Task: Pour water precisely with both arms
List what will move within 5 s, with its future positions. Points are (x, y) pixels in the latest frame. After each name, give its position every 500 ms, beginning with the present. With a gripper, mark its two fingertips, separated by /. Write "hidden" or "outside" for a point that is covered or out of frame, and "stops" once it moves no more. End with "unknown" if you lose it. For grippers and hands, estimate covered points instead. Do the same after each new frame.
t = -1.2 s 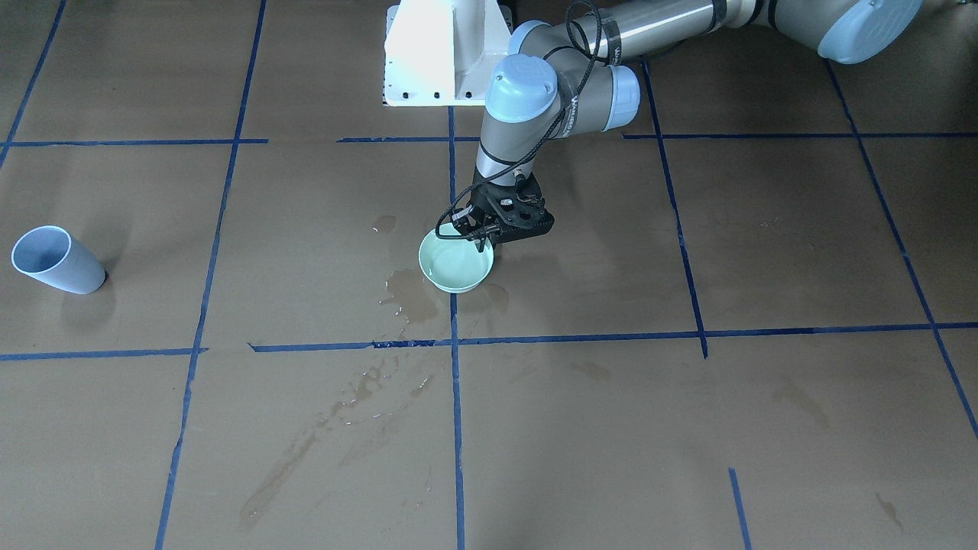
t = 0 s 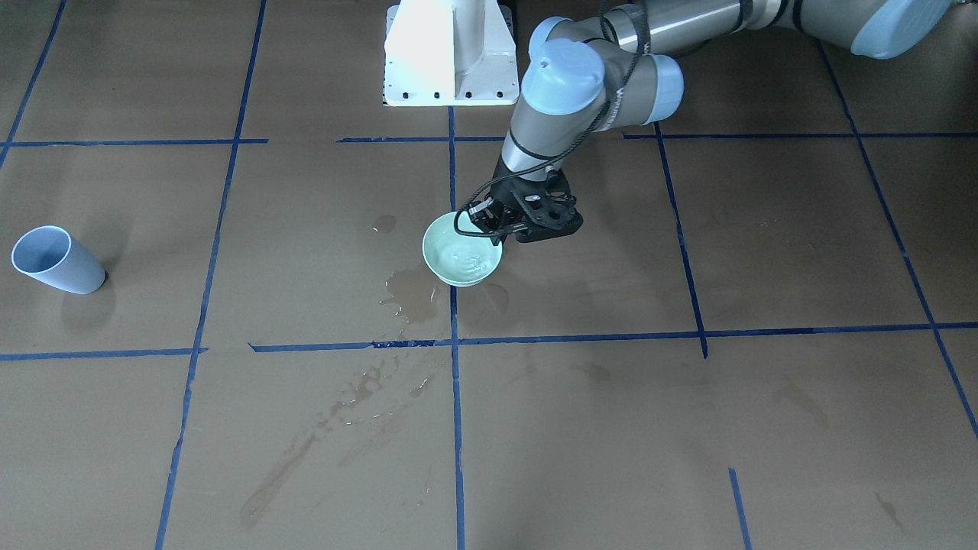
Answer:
pale green bowl: (462, 249) (559, 252) (662, 243) (767, 226) (837, 221) (836, 238) (819, 241) (801, 243) (790, 244) stops
robot's left gripper: (495, 243)/(494, 243) (584, 250)/(582, 251) (707, 252)/(706, 252) (825, 234)/(824, 234) (876, 222)/(875, 222) (864, 240)/(863, 240) (832, 243)/(831, 243) (820, 245)/(819, 244) (826, 247)/(805, 244) (851, 249)/(807, 239) (930, 239)/(878, 224)

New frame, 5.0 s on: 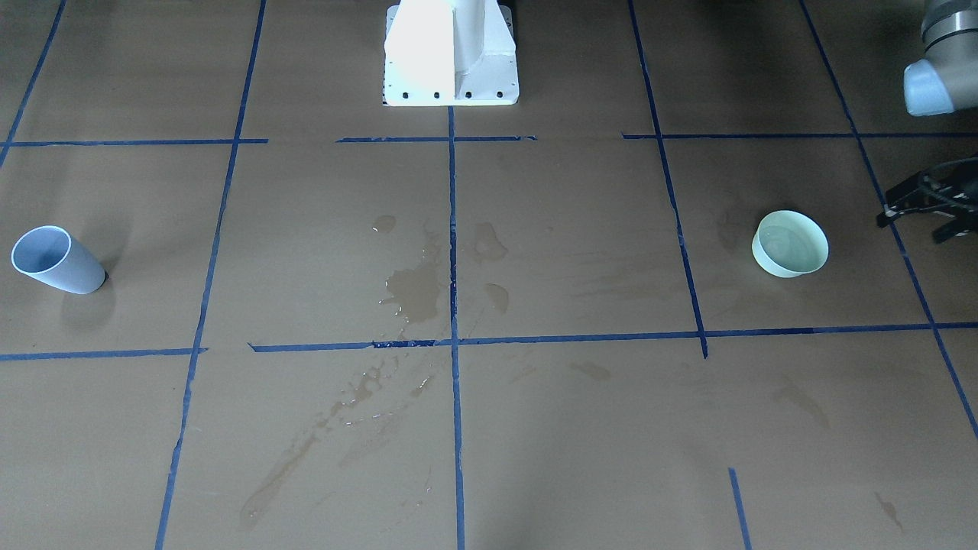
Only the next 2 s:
robot's left gripper: (930, 239)/(878, 224) outside/(965, 178) outside/(974, 164) outside/(976, 160) outside/(974, 156)

